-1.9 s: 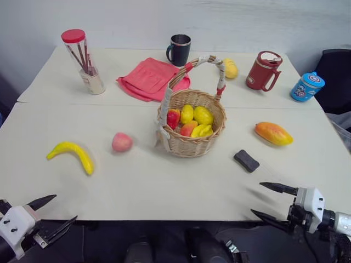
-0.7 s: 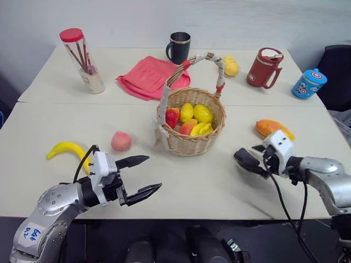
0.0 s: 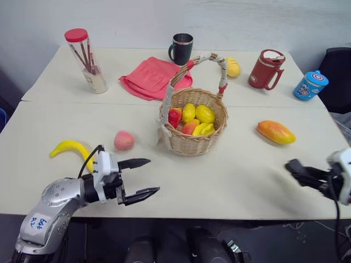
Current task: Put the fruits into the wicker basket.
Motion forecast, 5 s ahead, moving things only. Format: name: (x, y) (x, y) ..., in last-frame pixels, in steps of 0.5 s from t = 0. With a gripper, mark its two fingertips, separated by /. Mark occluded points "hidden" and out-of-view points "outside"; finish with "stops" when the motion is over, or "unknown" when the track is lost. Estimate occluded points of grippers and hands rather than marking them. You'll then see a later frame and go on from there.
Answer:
black sponge: (298, 172) (322, 150) (314, 146) (319, 152) (321, 155) (326, 158) (330, 161) (325, 155) (321, 152) (324, 155) (328, 160)
yellow banana: (77, 151) (65, 156) (63, 161) (67, 155) (70, 153) (92, 151) (114, 149) (183, 122) (197, 120) (201, 122) (206, 123)
pink peach: (124, 141) (116, 144) (110, 146) (116, 143) (118, 142) (122, 140) (126, 139) hidden hidden hidden (125, 139)
orange-yellow mango: (276, 133) (268, 127) (262, 124) (267, 129) (269, 131) (273, 132) (277, 134) (272, 130) (268, 128) (271, 130) (276, 134)
wicker basket: (194, 119) (185, 118) (179, 118) (185, 119) (187, 119) (191, 119) (195, 119) (189, 119) (185, 118) (189, 118) (194, 119)
left gripper: (151, 161)/(160, 187) (142, 150)/(153, 176) (102, 161)/(119, 182) (32, 212)/(29, 224) (47, 159)/(71, 153) (74, 161)/(90, 162) (102, 163)/(110, 172) (170, 136)/(173, 145) (175, 126)/(181, 142) (121, 139)/(133, 156) (65, 150)/(84, 163)
right gripper: (299, 167)/(291, 174) (321, 141)/(315, 151) (307, 122)/(284, 138) (216, 158)/(210, 189) (205, 157)/(201, 189) (221, 149)/(213, 179) (237, 141)/(225, 168) (255, 137)/(235, 162) (266, 136)/(242, 154) (247, 137)/(229, 162) (218, 139)/(208, 173)

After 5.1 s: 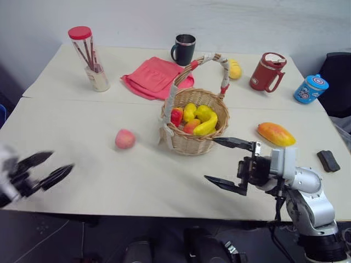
black sponge: (329, 161) (325, 156) (329, 159) (332, 161) (331, 159) (330, 158) (327, 152) (326, 150) hidden hidden hidden
yellow banana: (207, 123) (202, 122) (206, 122) (208, 122) (202, 120) (195, 120) (190, 119) (189, 117) (188, 117) (187, 117) (185, 117)
pink peach: (125, 139) (118, 139) (124, 144) (185, 119) (180, 122) (170, 121) (166, 121) (165, 120) stops
orange-yellow mango: (276, 134) (272, 130) (276, 133) (279, 134) (278, 133) (277, 132) (273, 127) (271, 131) (230, 121) (189, 102) (180, 106)
wicker basket: (195, 119) (190, 118) (194, 118) (197, 119) (195, 119) (192, 119) (188, 117) (187, 116) (186, 116) stops
left gripper: (54, 152)/(74, 165) (118, 130)/(130, 144) (122, 136)/(135, 152) (184, 110)/(201, 123) (177, 113)/(191, 129) (152, 122)/(160, 152) (141, 125)/(149, 153) (144, 123)/(154, 150) (130, 128)/(142, 151) (125, 129)/(138, 151) (130, 125)/(144, 149)
right gripper: (212, 139)/(204, 175) (209, 139)/(198, 172) (218, 140)/(203, 169) (251, 133)/(231, 157) (268, 131)/(244, 154) (299, 139)/(274, 159) (287, 104)/(270, 120) (273, 121)/(263, 137) (231, 120)/(223, 135) (196, 101)/(187, 112) (201, 92)/(193, 108)

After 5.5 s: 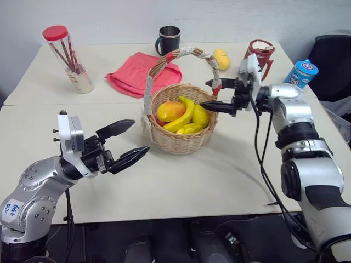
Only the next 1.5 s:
yellow banana: (183, 117) (187, 118) (219, 103) (255, 108)
pink peach: (162, 118) (166, 115) hidden (251, 97)
orange-yellow mango: (171, 111) (178, 108) (214, 89) (258, 92)
wicker basket: (182, 116) (188, 117) (222, 101) (256, 106)
left gripper: (135, 121)/(150, 146) (136, 122)/(153, 146) (143, 123)/(157, 146) (145, 123)/(158, 146)
right gripper: (205, 83)/(200, 104) (207, 96)/(203, 103) (243, 83)/(239, 86) (280, 91)/(277, 93)

